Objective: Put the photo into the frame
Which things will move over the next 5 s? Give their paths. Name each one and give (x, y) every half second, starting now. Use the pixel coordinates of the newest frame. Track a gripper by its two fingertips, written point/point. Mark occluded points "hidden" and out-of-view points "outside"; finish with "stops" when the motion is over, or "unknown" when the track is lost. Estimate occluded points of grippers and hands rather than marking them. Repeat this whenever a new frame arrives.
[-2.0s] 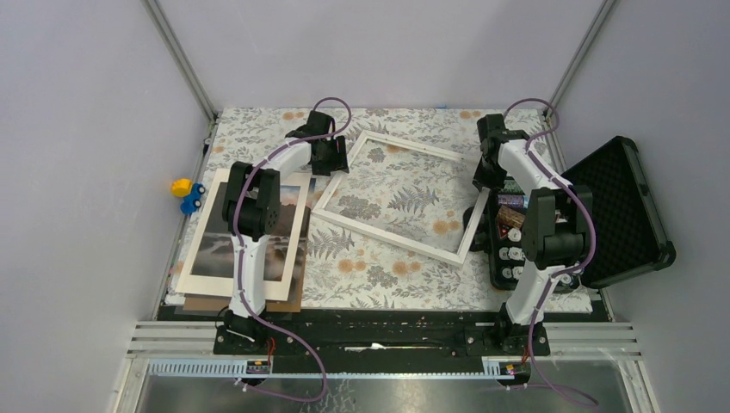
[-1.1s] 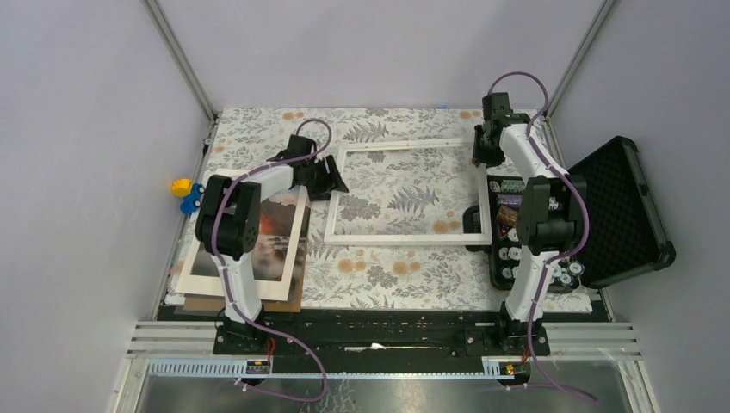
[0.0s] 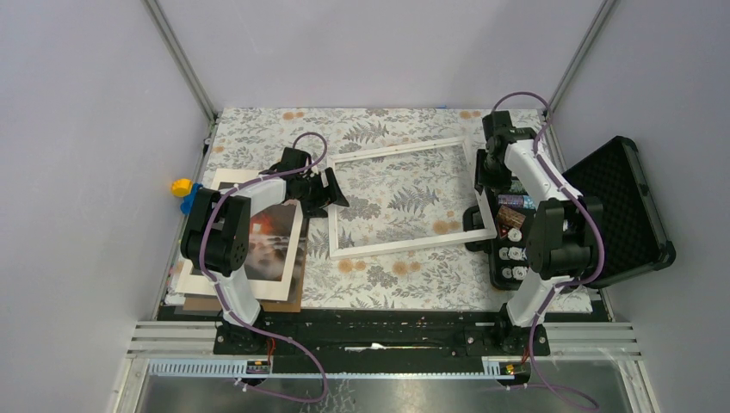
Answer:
white picture frame: (404, 196) (404, 196) (405, 193) (407, 186) (407, 186) (412, 183) (418, 177) (420, 173) stops
robot's left gripper: (327, 214)/(348, 204) (328, 214)/(348, 204) (328, 214)/(348, 203) (328, 213)/(348, 203) (327, 214)/(349, 202) (329, 199)/(351, 185) (323, 150)/(347, 138) (337, 223)/(359, 204) (356, 207)/(363, 186) (364, 207)/(369, 187) (371, 191)/(372, 187)
robot's right gripper: (481, 193)/(495, 194) (480, 200)/(493, 201) (485, 201)/(485, 201) (467, 197)/(488, 199) (469, 210)/(487, 214) (472, 216)/(481, 218) (463, 222)/(470, 229) (456, 220)/(462, 227) stops

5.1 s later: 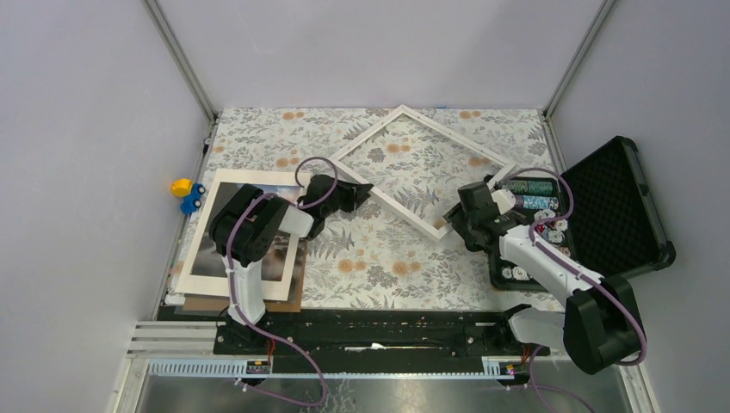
white picture frame: (421, 167) (385, 179) (378, 181) (378, 181) (384, 185) (393, 189) (402, 193) stops
robot's left gripper: (369, 188)/(370, 186) (324, 180)/(327, 177) (319, 183)/(325, 181) (333, 220)/(354, 206) (336, 207)/(357, 194) (320, 198)/(346, 188) (256, 214)/(277, 191) (259, 234)/(280, 213) stops
robot's right gripper: (448, 216)/(459, 229) (446, 201)/(477, 209) (431, 181)/(457, 188) (438, 191)/(456, 193) (448, 231)/(453, 232) (444, 215)/(470, 221) (339, 181)/(356, 185) (305, 186)/(314, 189) (305, 184)/(313, 186) (302, 175)/(311, 177) (300, 178)/(308, 180)

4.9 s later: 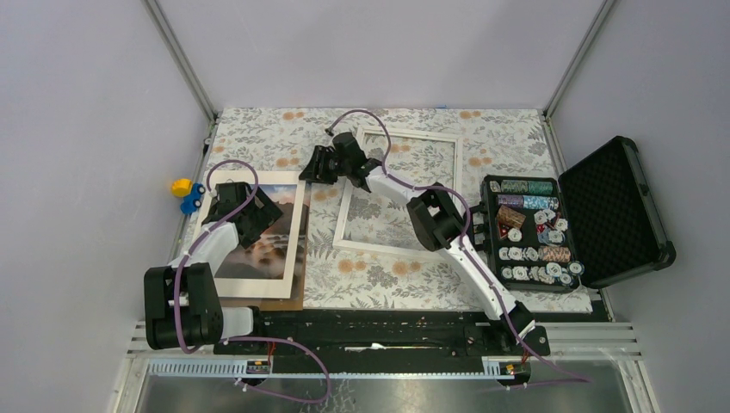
clear glazing sheet: (254, 237) (254, 237) (254, 237) (254, 236) (254, 236) (254, 235) (255, 235) (277, 220) (336, 201) (382, 224) (383, 228)
robot's left gripper: (259, 236)/(281, 215) (260, 236)/(282, 215) (268, 233)/(289, 213) (274, 228)/(293, 208) (274, 228)/(294, 208) (275, 228)/(295, 208) (279, 228)/(299, 208) (276, 202)/(298, 188) (302, 182)/(322, 170) (332, 206)/(350, 190) (335, 210)/(352, 194)
robot's right gripper: (300, 178)/(309, 180) (299, 185)/(306, 188) (308, 179)/(317, 184) (309, 184)/(318, 189) (303, 187)/(311, 193) (306, 196)/(309, 199) (304, 196)/(305, 198) (308, 195)/(308, 195) (386, 163)/(386, 163) (413, 183)/(416, 188) (411, 193)/(416, 204)

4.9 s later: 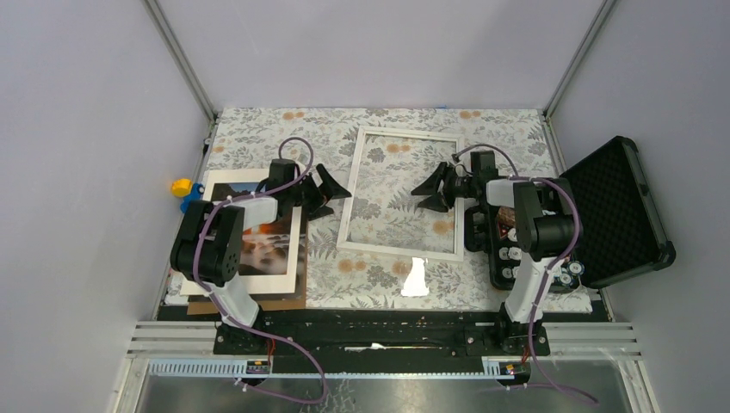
clear glazing sheet: (383, 230) (384, 211) (374, 183) (384, 188) (394, 193) (395, 194) (395, 193) (398, 193) stops
robot's left gripper: (334, 210)/(351, 194) (342, 207)/(359, 193) (306, 172)/(323, 157) (327, 191)/(343, 175) (340, 194)/(349, 184) (347, 194)/(353, 186) (346, 196)/(355, 187) (339, 195)/(354, 181) stops
robot's right gripper: (412, 193)/(417, 204) (412, 201)/(412, 201) (424, 170)/(424, 170) (434, 169)/(434, 169) (433, 171)/(436, 176) (423, 174)/(425, 179) (415, 175)/(415, 175) (435, 169)/(435, 169) stops

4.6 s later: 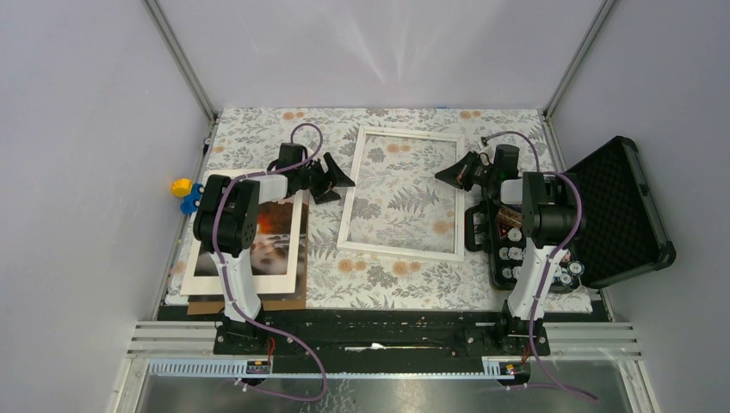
robot's right gripper: (436, 175)/(436, 175) (437, 174)/(437, 174) (437, 173)/(437, 173) (438, 169)/(438, 169) (432, 168)/(434, 171) (434, 171)/(434, 171) (435, 167)/(435, 167) (433, 163)/(433, 163) stops

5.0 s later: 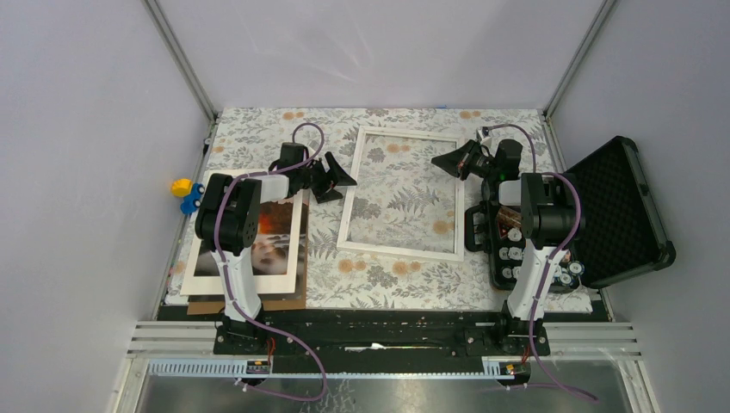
robot's right gripper: (432, 160)/(432, 160) (433, 161)/(433, 161) (433, 159)/(433, 159) (434, 162)/(434, 162) (434, 162)/(434, 162) (434, 165)/(434, 165) (435, 167)/(435, 167) (434, 168)/(434, 168) (433, 168)/(434, 170) (432, 175)/(432, 175) (430, 178)/(430, 178)

